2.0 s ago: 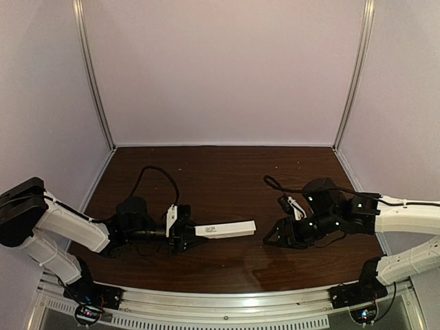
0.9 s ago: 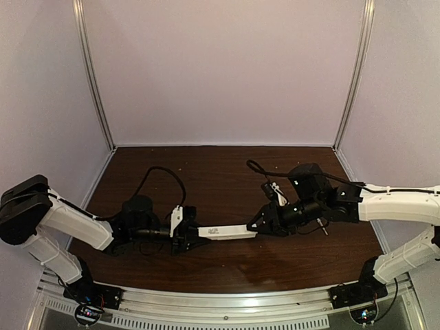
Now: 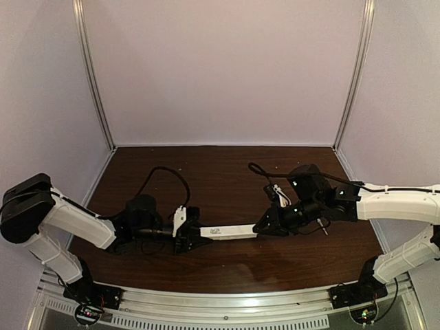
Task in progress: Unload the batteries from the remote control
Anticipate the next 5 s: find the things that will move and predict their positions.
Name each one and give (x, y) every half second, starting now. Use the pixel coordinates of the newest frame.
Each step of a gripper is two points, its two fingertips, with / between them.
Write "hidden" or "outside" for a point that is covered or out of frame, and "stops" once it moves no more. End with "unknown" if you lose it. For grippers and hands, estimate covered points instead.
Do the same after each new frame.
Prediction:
white battery cover: (229, 230) (228, 230) (227, 229) (228, 228) (227, 223) (228, 219) (243, 201) (269, 199) (289, 200) (299, 206) (294, 214)
robot's right gripper: (253, 231)/(256, 231) (253, 228)/(254, 228) (251, 226)/(251, 226) (252, 223)/(252, 224) (251, 220)/(251, 220) (252, 217)/(252, 217) (266, 202)/(266, 202) (289, 200)/(289, 200) (305, 201)/(305, 201) (308, 205)/(308, 205) (303, 209)/(304, 209)

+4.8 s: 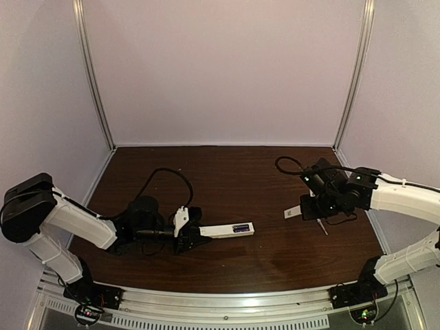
white remote control: (227, 231) (227, 231) (228, 232) (231, 237) (234, 242) (234, 244) stops
white battery cover: (300, 210) (284, 221) (277, 226) stops
robot's left gripper: (210, 231)/(211, 239) (210, 231)/(211, 239) (210, 231)/(211, 239) (215, 237)/(217, 245) (219, 241)/(220, 249) (220, 242)/(220, 250) (219, 241)/(220, 251) (217, 231)/(219, 257) (210, 223)/(213, 251) stops
robot's right gripper: (306, 209)/(306, 209) (293, 217)/(301, 216) (278, 222)/(298, 219) (281, 219)/(303, 218) (298, 220)/(322, 221) (307, 222)/(330, 224) (306, 222)/(331, 225) (308, 222)/(333, 224) (312, 219)/(334, 223) (315, 224)/(328, 226) (320, 222)/(320, 222)

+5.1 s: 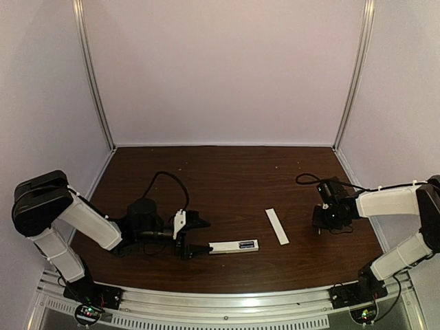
clear-handled screwdriver: (319, 219) (311, 218) (293, 210) (266, 205) (237, 208) (218, 212) (208, 215) (200, 219) (193, 213) (195, 211) (198, 212)
robot's left gripper: (210, 225)/(212, 249) (206, 223)/(207, 246) (206, 222)/(206, 244) (206, 219)/(206, 238) (207, 221)/(206, 239) (207, 224)/(207, 235) (201, 226)/(203, 232) (196, 224)/(198, 230) (188, 212)/(190, 218) (194, 194)/(196, 200) (202, 198)/(203, 202)
robot's right gripper: (319, 222)/(319, 222) (310, 221)/(311, 221) (293, 213)/(294, 213) (270, 209)/(270, 209) (235, 213)/(236, 213) (220, 220)/(220, 220) (213, 225)/(213, 225) (205, 230)/(206, 230) (191, 219)/(192, 218) (196, 221)/(196, 220) (199, 220)/(200, 219)

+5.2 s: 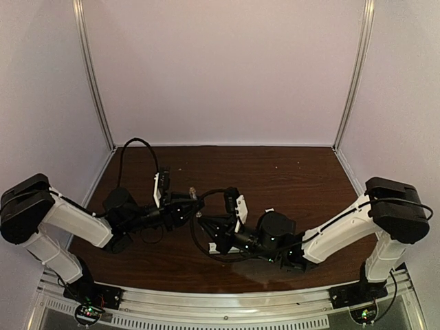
clear-handled screwdriver: (198, 211) (199, 212) (204, 218) (209, 227) (212, 232) (215, 234) (214, 237) (218, 235) (232, 223) (233, 215) (232, 212)
robot's left gripper: (202, 198)/(203, 203) (204, 203)/(204, 205) (210, 209)/(209, 212) (216, 224)/(215, 226) (222, 230)/(221, 233) (223, 232)/(223, 234) (223, 234)/(223, 237) (225, 227)/(222, 241) (221, 219)/(221, 235) (219, 217)/(221, 230) (222, 223)/(223, 227)
robot's right gripper: (200, 219)/(200, 219) (201, 220)/(202, 219) (222, 227)/(238, 213) (236, 225)/(252, 211) (219, 225)/(231, 215) (213, 228)/(219, 223) (215, 228)/(218, 226) (218, 226)/(220, 224) (236, 211)/(239, 210) (240, 204)/(242, 204) (237, 201)/(240, 201)

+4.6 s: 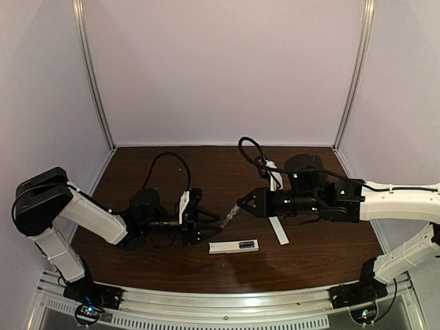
clear-handled screwdriver: (232, 213) (232, 211) (234, 214) (237, 221) (241, 228) (243, 231) (243, 232) (242, 233) (243, 233) (250, 229) (263, 220)
robot's left gripper: (220, 219)/(221, 230) (222, 224)/(223, 226) (223, 227)/(223, 228) (226, 238)/(226, 239) (229, 242)/(228, 243) (230, 243)/(230, 244) (231, 242)/(231, 243) (231, 242)/(231, 243) (231, 243)/(230, 244) (232, 229)/(228, 252) (214, 217)/(222, 240)
robot's right gripper: (239, 202)/(242, 202) (237, 200)/(240, 201) (236, 206)/(249, 205) (240, 225)/(256, 213) (240, 233)/(248, 225) (237, 231)/(242, 226) (237, 233)/(241, 229) (236, 236)/(240, 232) (237, 236)/(238, 234) (247, 230)/(249, 229) (262, 219)/(264, 218)

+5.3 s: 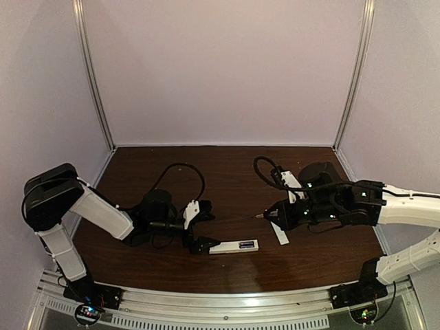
white remote control: (234, 247) (234, 247) (234, 247) (234, 247) (234, 245) (234, 244) (227, 239) (224, 235) (221, 233) (220, 238) (219, 237)
clear-handled screwdriver: (268, 214) (269, 213) (269, 213) (268, 215) (270, 216) (272, 217) (275, 212) (277, 210) (278, 210) (270, 216) (261, 223)
robot's left gripper: (214, 218)/(219, 243) (220, 232)/(219, 255) (221, 239)/(221, 259) (227, 239)/(228, 255) (230, 242)/(230, 251) (229, 243)/(230, 250) (221, 236)/(222, 244) (216, 229)/(218, 236) (215, 233)/(216, 240) stops
robot's right gripper: (265, 214)/(268, 214) (266, 213)/(269, 212) (266, 214)/(268, 213) (266, 216)/(269, 215) (268, 216)/(270, 215) (269, 217)/(272, 216) (273, 212)/(275, 211) (275, 208)/(277, 208) (275, 210)/(277, 209) (267, 216)/(269, 215) (257, 224)/(259, 224)

